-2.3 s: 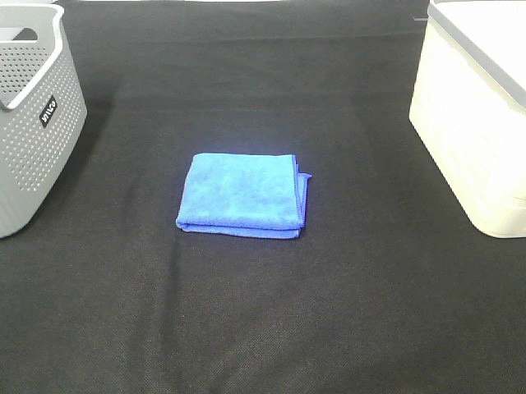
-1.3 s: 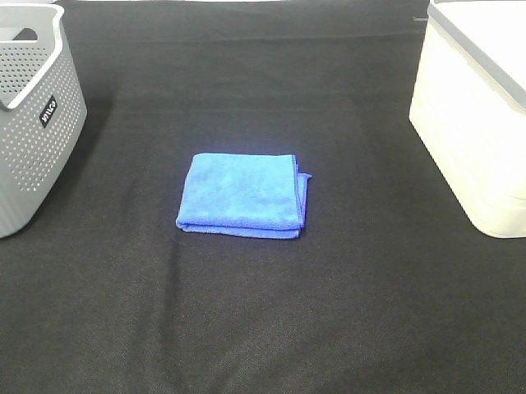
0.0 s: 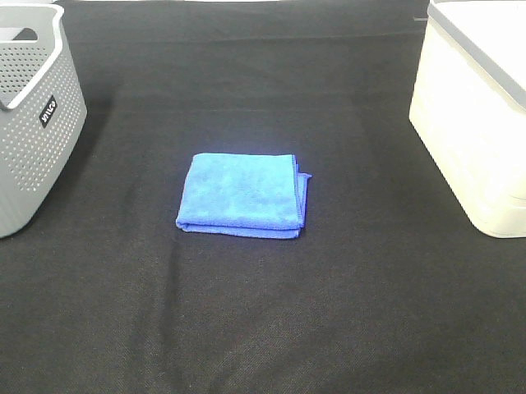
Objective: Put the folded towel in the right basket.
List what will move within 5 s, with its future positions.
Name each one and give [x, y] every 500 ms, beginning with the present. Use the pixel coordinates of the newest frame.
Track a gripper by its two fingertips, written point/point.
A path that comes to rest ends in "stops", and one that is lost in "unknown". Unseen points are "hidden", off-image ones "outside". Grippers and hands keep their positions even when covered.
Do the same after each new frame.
blue folded towel: [242, 195] [242, 195] [242, 195] [242, 195] [242, 195] [242, 195] [242, 195] [242, 195] [242, 195] [232, 196] [228, 182]
black robot gripper: outside outside outside outside outside outside [282, 140]/[344, 167] [280, 151]/[339, 177] [278, 170]/[331, 195] [254, 190]/[285, 205] [231, 189]/[239, 194]

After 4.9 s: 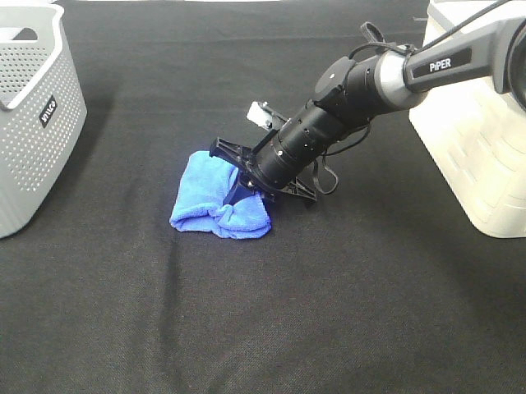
blue folded towel: [220, 197] [273, 99] hidden hidden hidden hidden hidden hidden hidden hidden hidden
black robot gripper: [225, 204]/[233, 209] [265, 110]/[272, 113] outside outside outside outside outside outside outside outside outside

